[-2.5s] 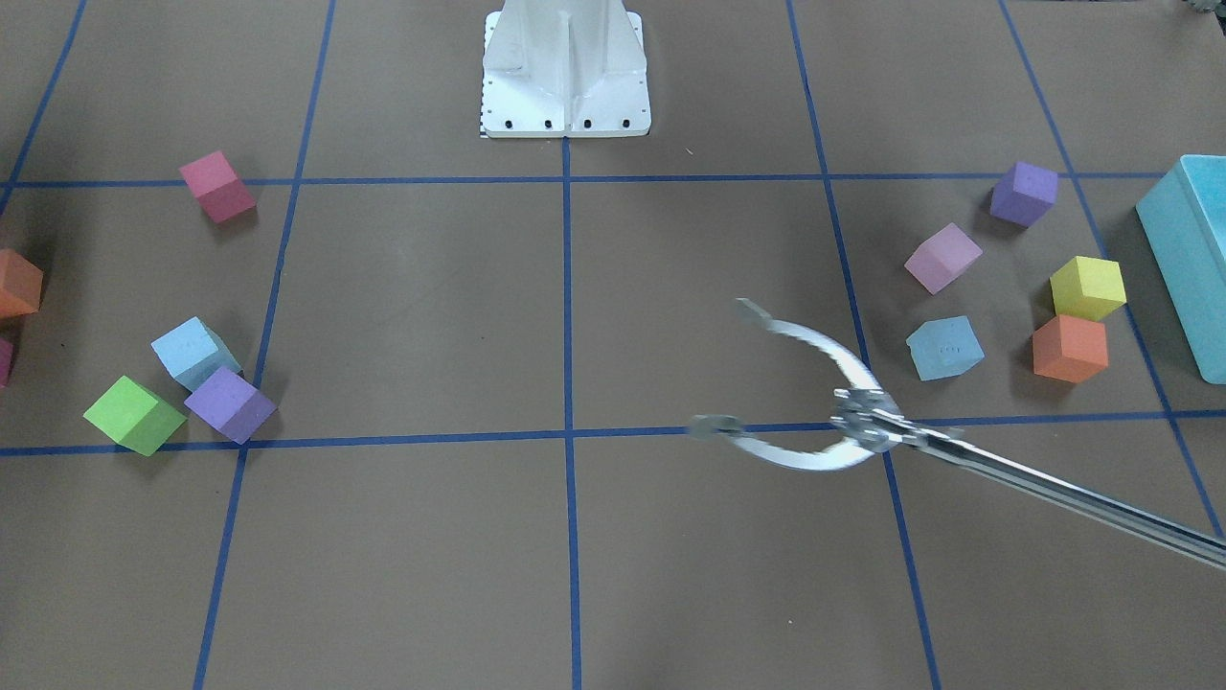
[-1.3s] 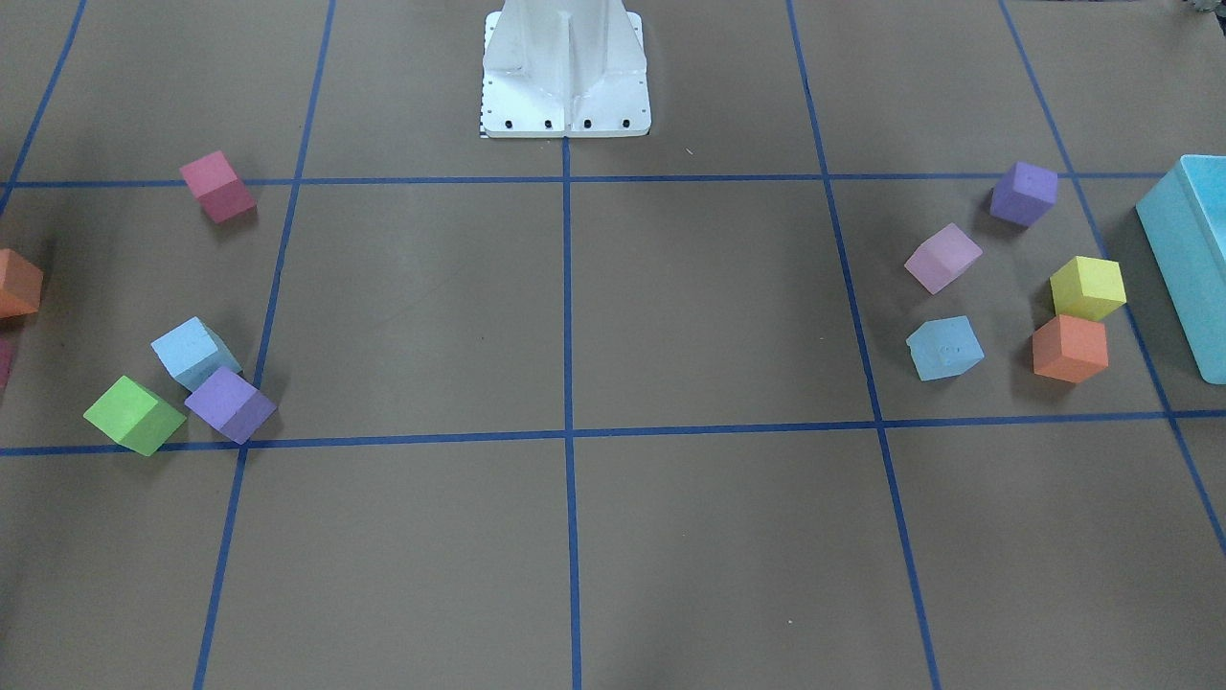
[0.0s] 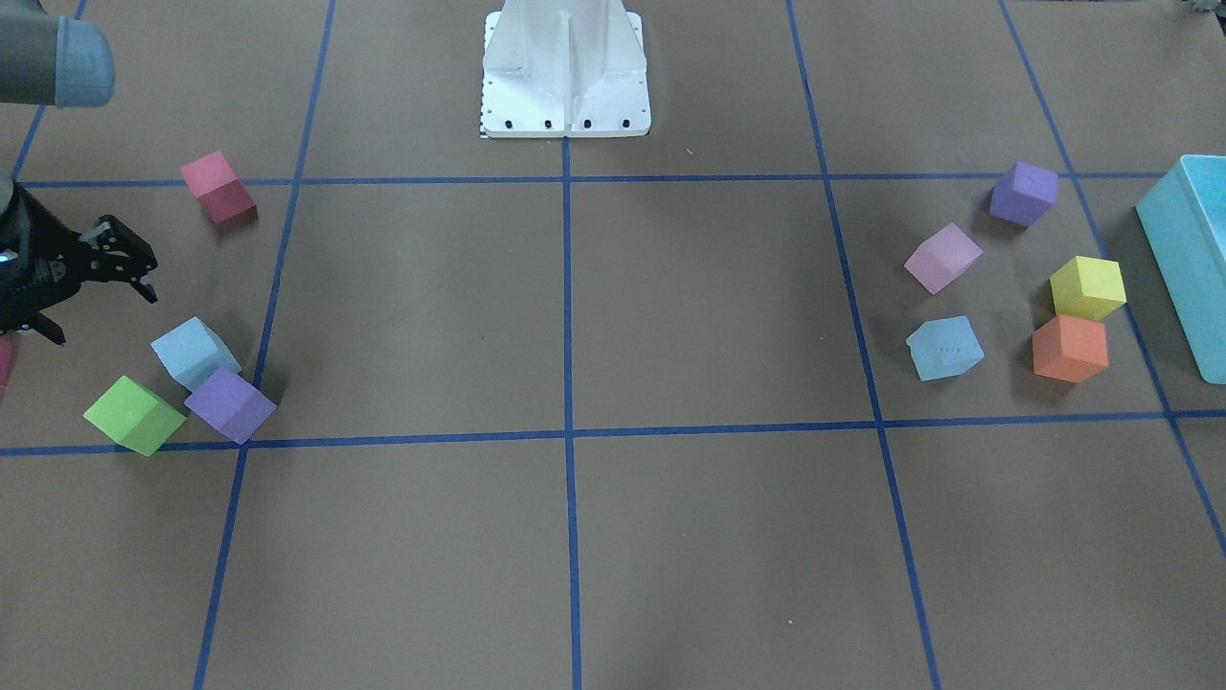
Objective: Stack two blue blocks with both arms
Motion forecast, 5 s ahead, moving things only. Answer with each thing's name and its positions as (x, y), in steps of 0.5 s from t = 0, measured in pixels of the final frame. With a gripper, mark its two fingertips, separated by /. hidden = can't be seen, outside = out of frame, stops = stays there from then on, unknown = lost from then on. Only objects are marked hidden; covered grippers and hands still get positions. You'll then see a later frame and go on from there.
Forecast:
robot's right gripper: (150, 300)/(64, 338) (171, 300)/(95, 336) (181, 309)/(118, 343) (198, 312)/(136, 346) (208, 312)/(145, 347) (216, 314)/(147, 353) (222, 326)/(154, 365) (222, 330)/(154, 369) (219, 331)/(152, 371) (223, 333)/(158, 372) (227, 336)/(164, 374)

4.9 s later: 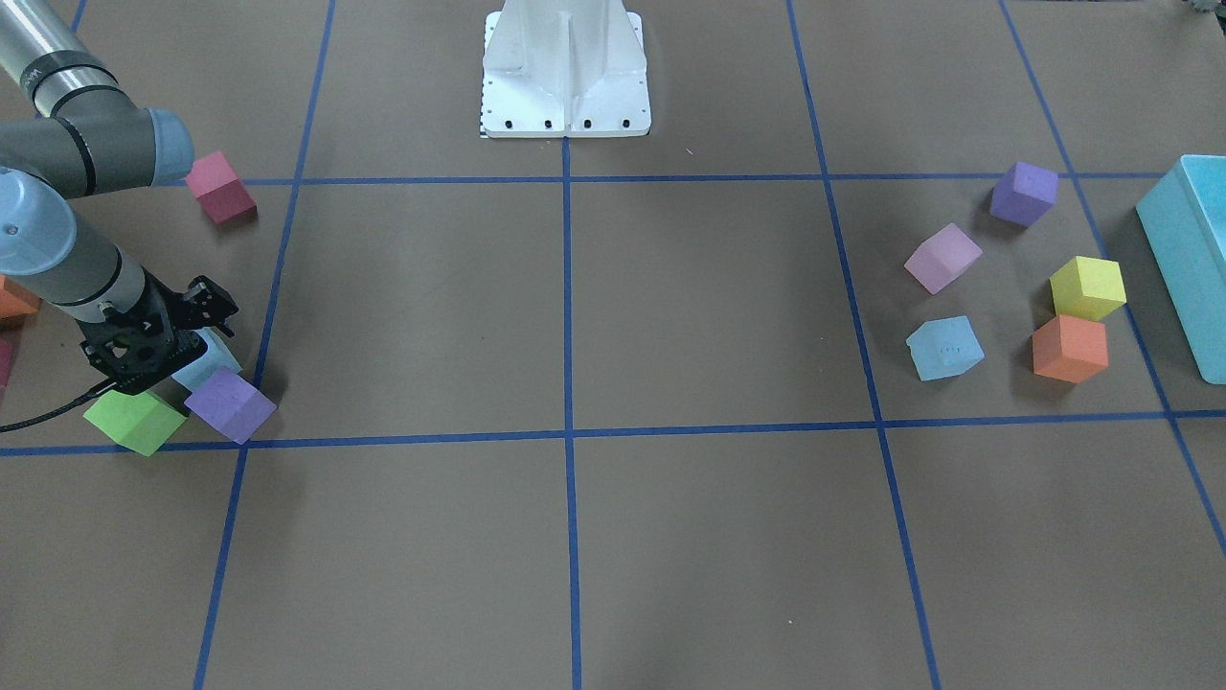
light blue block: (197, 357) (197, 358) (197, 359) (197, 360) (202, 357) (204, 348) (209, 323) (256, 296) (320, 272) (367, 254) (413, 236)
robot's left gripper: outside outside outside outside outside (1222, 280)/(1148, 280) (1109, 301)/(1040, 304) (1058, 326)/(991, 332) (1033, 351)/(970, 362) (1009, 355)/(948, 368) (999, 351)/(937, 362)
robot's right gripper: (227, 335)/(164, 373) (227, 347)/(167, 384) (226, 351)/(173, 384) (219, 354)/(179, 379) (224, 349)/(185, 374) (225, 344)/(186, 369) (222, 310)/(179, 334) (279, 288)/(232, 306) (363, 261)/(316, 273) (415, 245)/(369, 255) (446, 232)/(402, 240)

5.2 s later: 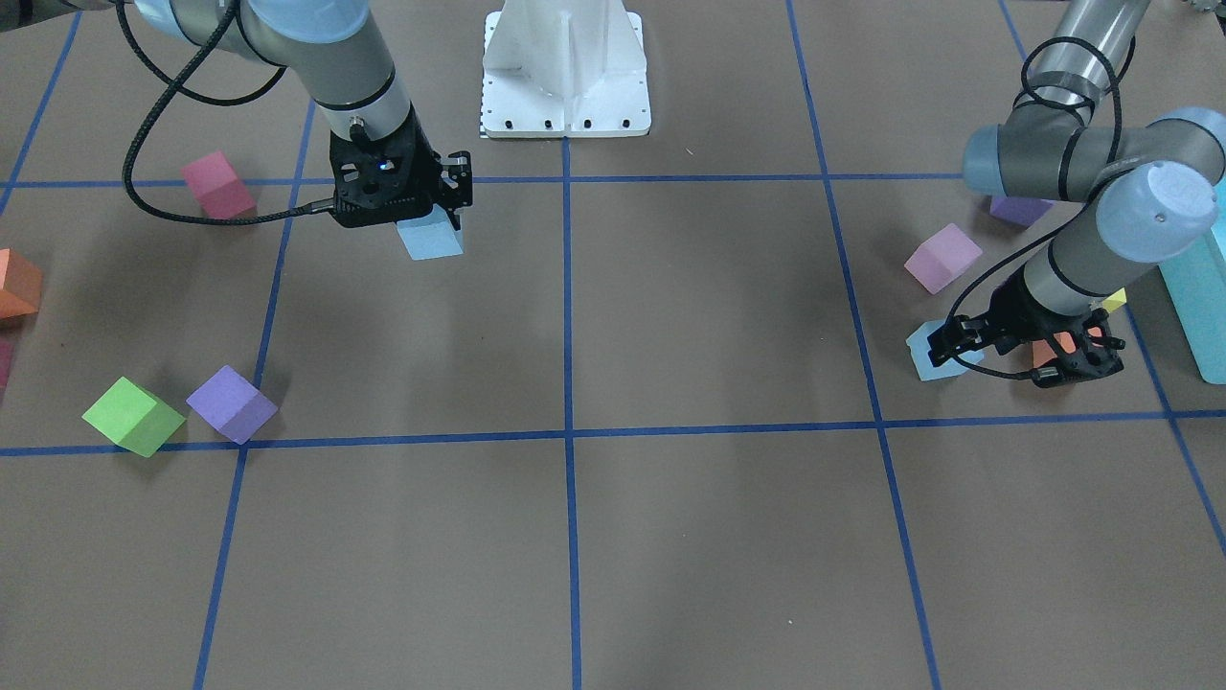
light blue block: (429, 230) (450, 215) (468, 208) (486, 208) (504, 209) (525, 232) (546, 256) (562, 274) (564, 281) (566, 290) (567, 291)
light blue block: (944, 347) (944, 347) (943, 347) (941, 348) (938, 349) (933, 351) (927, 353) (923, 355) (919, 354) (907, 348) (854, 349)
robot's left gripper: (997, 350)/(936, 360) (984, 344)/(925, 354) (981, 341)/(923, 352) (965, 347)/(926, 355) (955, 351)/(921, 356) (948, 353)/(914, 357) (941, 356)/(907, 360) (940, 356)/(906, 360) (938, 356)/(904, 360) (927, 352)/(894, 355) (888, 323)/(850, 327)
robot's right gripper: (455, 227)/(412, 234) (477, 214)/(435, 219) (489, 208)/(448, 212) (497, 205)/(457, 209) (527, 211)/(488, 215) (552, 241)/(514, 245) (574, 266)/(536, 270) (581, 279)/(542, 282) (584, 285)/(544, 289) (598, 280)/(537, 286) (561, 247)/(490, 255)

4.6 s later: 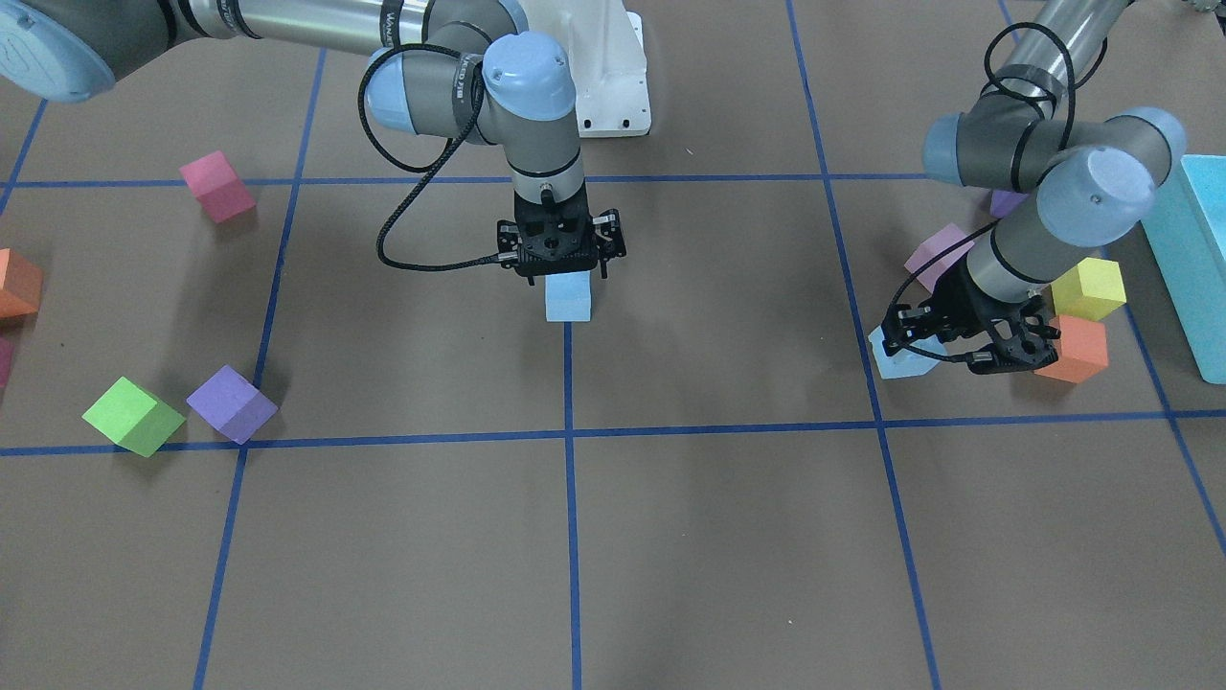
light blue block: (904, 347) (840, 349) (760, 347) (663, 335) (625, 317) (588, 299) (575, 288) (573, 279) (571, 271) stops
robot's left gripper: (923, 347)/(889, 350) (873, 323)/(834, 327) (787, 348)/(745, 352) (675, 330)/(634, 334) (617, 307)/(577, 310) (598, 296)/(558, 298) (599, 290)/(560, 292) (598, 282)/(559, 284) (595, 274)/(557, 275) (592, 272)/(554, 272) (597, 267)/(542, 267)
robot's right gripper: (600, 276)/(534, 283) (537, 249)/(464, 257) (402, 286)/(319, 297) (308, 306)/(220, 320) stops

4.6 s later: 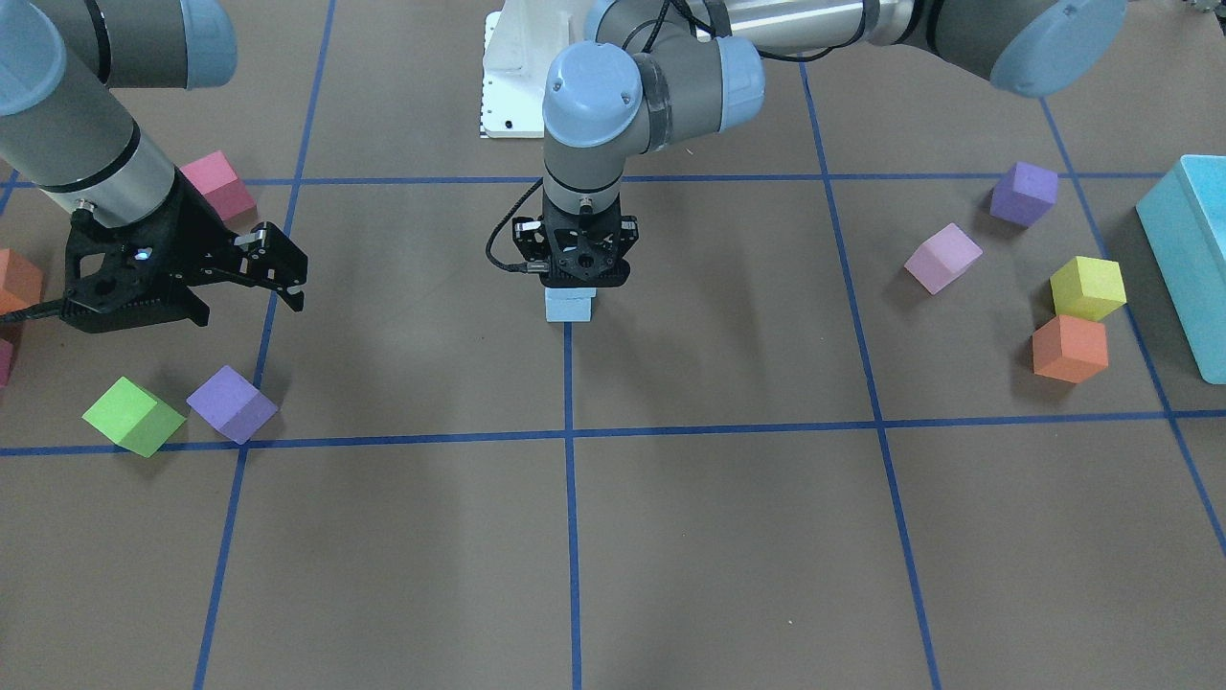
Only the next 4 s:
robot's left gripper: (591, 271)/(553, 272) (602, 265)/(537, 263) (610, 256)/(541, 253) (683, 284)/(608, 276) (898, 330)/(815, 314) (1215, 325)/(1117, 307) outside outside outside
robot's right gripper: (299, 306)/(212, 320) (301, 307)/(214, 321) (303, 307)/(216, 321) (253, 315)/(163, 333) (37, 337)/outside outside outside outside outside

